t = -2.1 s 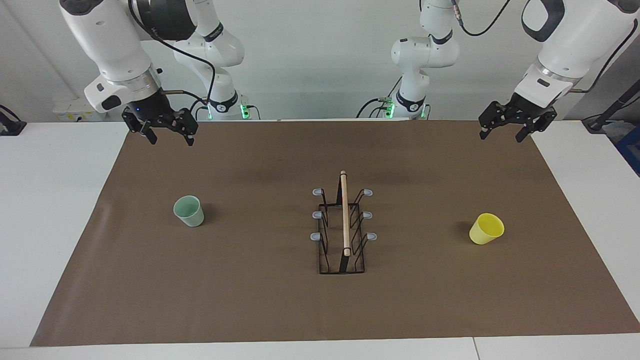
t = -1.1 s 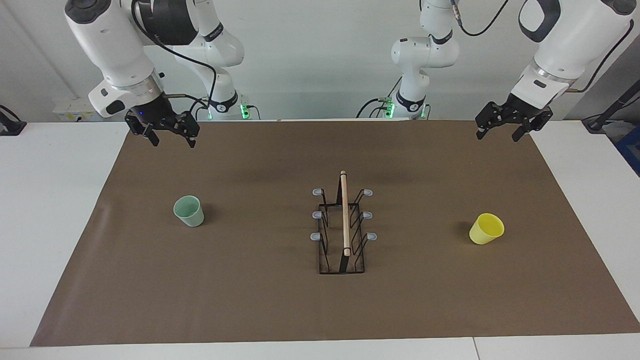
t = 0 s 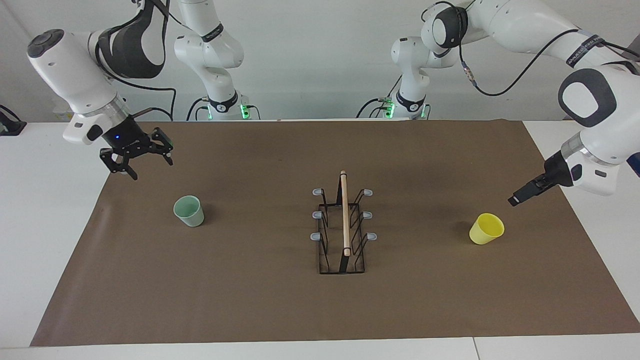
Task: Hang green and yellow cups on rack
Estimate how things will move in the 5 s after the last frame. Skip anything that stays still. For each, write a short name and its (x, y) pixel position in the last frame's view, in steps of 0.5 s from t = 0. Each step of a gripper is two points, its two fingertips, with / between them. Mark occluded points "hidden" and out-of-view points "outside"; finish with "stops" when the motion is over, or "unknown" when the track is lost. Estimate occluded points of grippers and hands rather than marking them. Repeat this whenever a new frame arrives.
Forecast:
green cup: (189, 211) (189, 211) (189, 211) (189, 211) (189, 211) (189, 211) (189, 211) (188, 210) (189, 209) (197, 204) (216, 197)
yellow cup: (486, 229) (486, 229) (486, 229) (486, 229) (486, 229) (486, 229) (485, 229) (484, 228) (484, 227) (492, 216) (503, 196)
robot's left gripper: (514, 203)/(535, 190) (530, 242)/(529, 218) (537, 265)/(528, 239) (532, 264)/(519, 237) (516, 249)/(501, 223) (504, 246)/(486, 222) (491, 248)/(471, 225) (492, 246)/(471, 224) (483, 243)/(469, 228) (499, 240)/(482, 226) (511, 214)/(494, 201)
robot's right gripper: (138, 177)/(170, 164) (134, 173)/(169, 163) (152, 215)/(184, 200) (195, 230)/(214, 210) (195, 227)/(207, 205) (198, 222)/(204, 200) (196, 225)/(198, 203) (189, 227)/(189, 205) (186, 225)/(187, 210) (192, 224)/(201, 210) (211, 209)/(226, 196)

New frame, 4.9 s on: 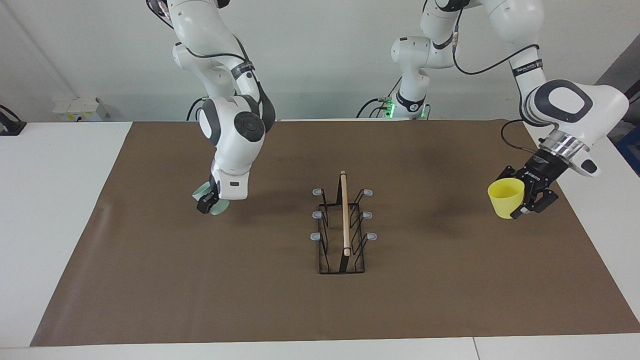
green cup: (211, 198) (250, 188) (275, 178) (276, 173) (278, 168) (289, 164) (300, 169) (311, 172) (316, 176) (320, 186) (320, 192)
yellow cup: (506, 198) (481, 183) (450, 181) (423, 185) (404, 185) (385, 181) (381, 181) (378, 185) (375, 192) (364, 198) (362, 201)
robot's left gripper: (514, 218)/(496, 205) (489, 201)/(480, 188) (452, 200)/(456, 188) (425, 202)/(437, 191) (403, 199)/(417, 191) (385, 194)/(400, 187) (381, 192)/(396, 186) (380, 196)/(394, 189) (378, 202)/(392, 195) (370, 199)/(389, 190) (374, 200)/(395, 188)
robot's right gripper: (205, 212)/(219, 199) (246, 199)/(261, 184) (273, 193)/(288, 176) (276, 192)/(292, 173) (277, 185)/(293, 165) (292, 180)/(307, 160) (306, 181)/(321, 162) (310, 186)/(325, 167) (318, 188)/(331, 169) (322, 197)/(334, 179) (321, 204)/(333, 186)

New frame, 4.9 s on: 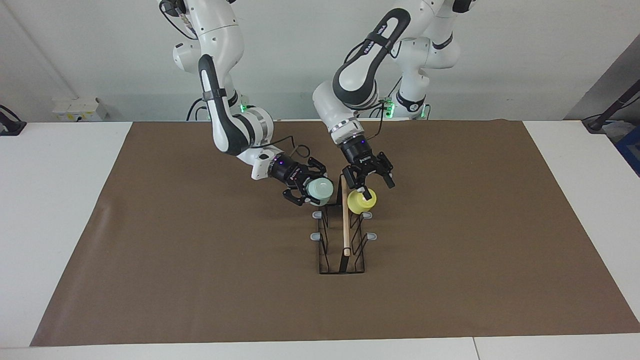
robot's left gripper: (372, 199)/(393, 188) (400, 209)/(427, 197) (421, 216)/(450, 204) (447, 214)/(481, 205) (474, 191)/(507, 186) (487, 155)/(522, 157) (483, 145)/(518, 150) (480, 142)/(515, 146) stops
robot's right gripper: (321, 203)/(333, 185) (319, 208)/(333, 188) (317, 207)/(334, 183) (294, 198)/(316, 177) (249, 213)/(268, 195) (221, 223)/(236, 202) (191, 226)/(215, 205) (155, 201)/(190, 189) (148, 155)/(186, 153) (149, 136)/(185, 136) (149, 135)/(186, 135)

